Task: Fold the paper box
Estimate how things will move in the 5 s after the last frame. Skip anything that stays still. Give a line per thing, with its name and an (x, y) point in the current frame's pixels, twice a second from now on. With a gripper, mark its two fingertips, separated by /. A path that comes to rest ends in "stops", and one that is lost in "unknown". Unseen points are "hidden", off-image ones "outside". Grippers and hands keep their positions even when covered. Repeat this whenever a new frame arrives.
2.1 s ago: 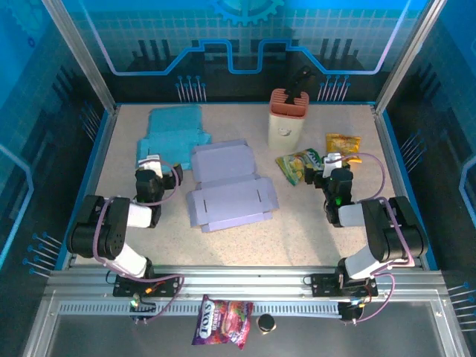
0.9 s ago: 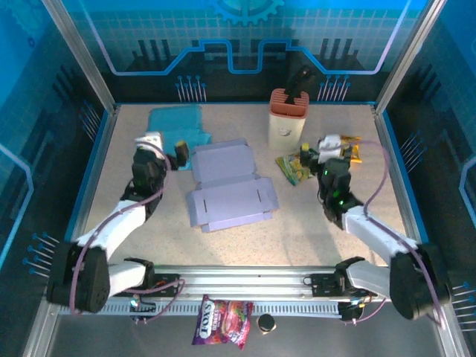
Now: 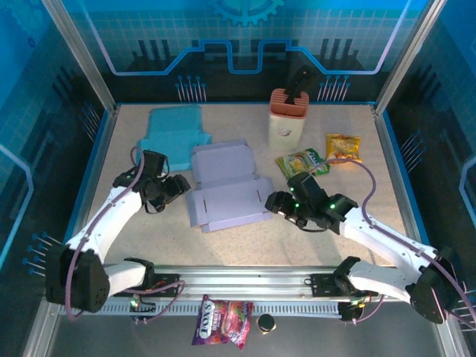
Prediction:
lavender paper box with white interior: (229, 187) (229, 187) (229, 187) (228, 186) (228, 184) (228, 182) (228, 175) (229, 168) (229, 165) (233, 163) (235, 162)
robot's left gripper: (170, 201)/(186, 190) (191, 199)/(200, 189) (195, 192)/(200, 187) (195, 197)/(200, 193) (196, 197)/(201, 193) (197, 197)/(203, 192) (217, 194)/(232, 198) (212, 196)/(225, 209) (220, 197)/(220, 197) (224, 191)/(224, 191) (225, 188)/(225, 189)
robot's right gripper: (269, 205)/(285, 214) (270, 206)/(281, 218) (268, 199)/(276, 212) (268, 195)/(273, 208) (270, 194)/(273, 204) (273, 196)/(273, 196) (273, 180)/(273, 181) (274, 174)/(274, 175) (275, 170)/(276, 175) (270, 169)/(279, 188) (252, 164)/(258, 177)

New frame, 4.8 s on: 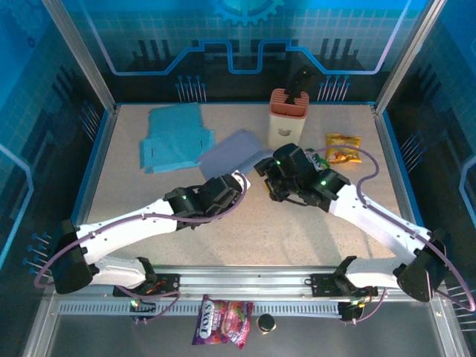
lavender paper box with white interior: (235, 162) (236, 163) (236, 164) (236, 163) (238, 162) (255, 177) (261, 191) (259, 197) (254, 199) stops
robot's left gripper: (225, 189)/(225, 190) (225, 188)/(225, 188) (225, 188)/(225, 188) (225, 188)/(226, 188) (209, 151)/(234, 169) (174, 125)/(200, 125) (191, 158)/(206, 154) (195, 184)/(205, 179) (189, 193)/(198, 188) (193, 197)/(198, 195) (200, 203)/(204, 203)
robot's right gripper: (258, 170)/(266, 185) (249, 162)/(256, 176) (247, 167)/(252, 177) (247, 174)/(247, 175) (246, 159)/(246, 160) (263, 148)/(263, 148) (264, 164)/(264, 165) (259, 168)/(259, 169) (250, 171)/(250, 171) (244, 171)/(244, 171) (240, 171)/(240, 171)

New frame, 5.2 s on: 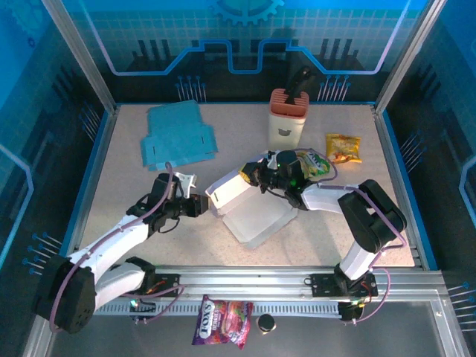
robot's left gripper: (203, 201)/(209, 202) (210, 201)/(214, 202) (213, 200)/(217, 202) (214, 199)/(220, 201) (215, 200)/(221, 201) (217, 198)/(218, 198) (217, 195)/(218, 195) (218, 195)/(219, 195) (221, 198)/(225, 198) (223, 198)/(224, 198) (223, 194)/(223, 194)
robot's right gripper: (240, 171)/(240, 171) (240, 171)/(240, 171) (239, 170)/(239, 171) (238, 171)/(238, 171) (238, 171)/(238, 171) (240, 170)/(240, 170) (242, 169)/(242, 169) (244, 170)/(244, 170) (250, 178)/(250, 178) (252, 180)/(252, 180) (256, 175)/(256, 186)

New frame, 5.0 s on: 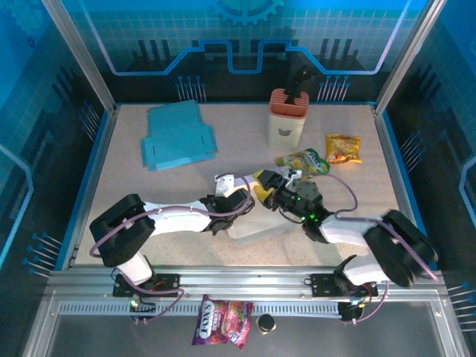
lavender paper box with white interior: (257, 205) (245, 181) (246, 176) (246, 180) (246, 183) (247, 184) (248, 187) (246, 194) (239, 212) (240, 211) (242, 208)
robot's left gripper: (223, 194)/(223, 194) (208, 173)/(209, 173) (214, 168)/(215, 168) (216, 173)/(217, 173) (216, 176)/(216, 176) (215, 177)/(215, 177) (215, 179)/(215, 179) (212, 182)/(213, 182) (209, 197)/(210, 197) (208, 195)/(209, 195) (210, 192)/(211, 192)
robot's right gripper: (255, 175)/(256, 186) (309, 134)/(314, 145) (291, 141)/(297, 143) (276, 140)/(280, 138) (263, 149)/(268, 146) (263, 152)/(270, 148) (262, 151)/(270, 145) (265, 161)/(275, 155) (282, 190)/(293, 187) (281, 179)/(294, 183) (260, 176)/(268, 192)

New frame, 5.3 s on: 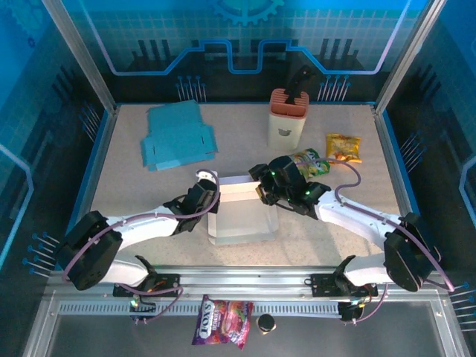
lavender paper box with white interior: (242, 207) (246, 208) (248, 207) (248, 206) (248, 198) (249, 196) (250, 197) (251, 199) (252, 199) (252, 199) (252, 204)
robot's left gripper: (211, 191)/(212, 191) (212, 191)/(216, 192) (217, 192)/(217, 192) (216, 191)/(216, 191) (214, 183)/(214, 183) (214, 185)/(220, 185) (217, 188)/(224, 189) (220, 186)/(221, 186) (221, 185)/(222, 185) (218, 187)/(219, 188) (217, 195)/(218, 195)
robot's right gripper: (252, 173)/(257, 188) (256, 176)/(260, 188) (254, 167)/(258, 180) (247, 164)/(249, 172) (243, 160)/(243, 160) (244, 165)/(244, 165) (249, 171)/(249, 172) (249, 172)/(249, 172) (251, 171)/(251, 173) (283, 147)/(290, 151) (299, 191)/(308, 191)

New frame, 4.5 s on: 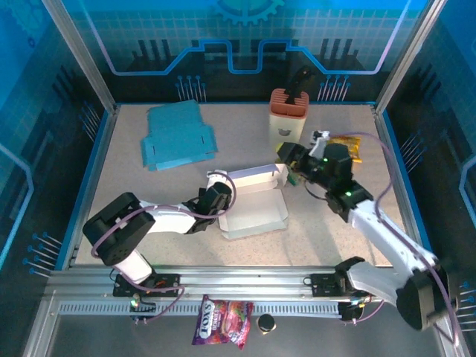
lavender paper box with white interior: (252, 199) (252, 205) (253, 210) (253, 215) (252, 213) (252, 211) stops
robot's left gripper: (219, 187)/(219, 187) (217, 194)/(218, 194) (223, 200)/(224, 201) (228, 193)/(228, 193) (228, 189)/(229, 189) (228, 188)/(229, 188) stops
robot's right gripper: (278, 147)/(285, 152) (300, 191)/(308, 190) (304, 191)/(314, 190) (298, 203)/(308, 202) (298, 203)/(308, 202) (297, 195)/(307, 195) (286, 196)/(296, 193) (286, 194)/(295, 191) (293, 199)/(303, 197) stops

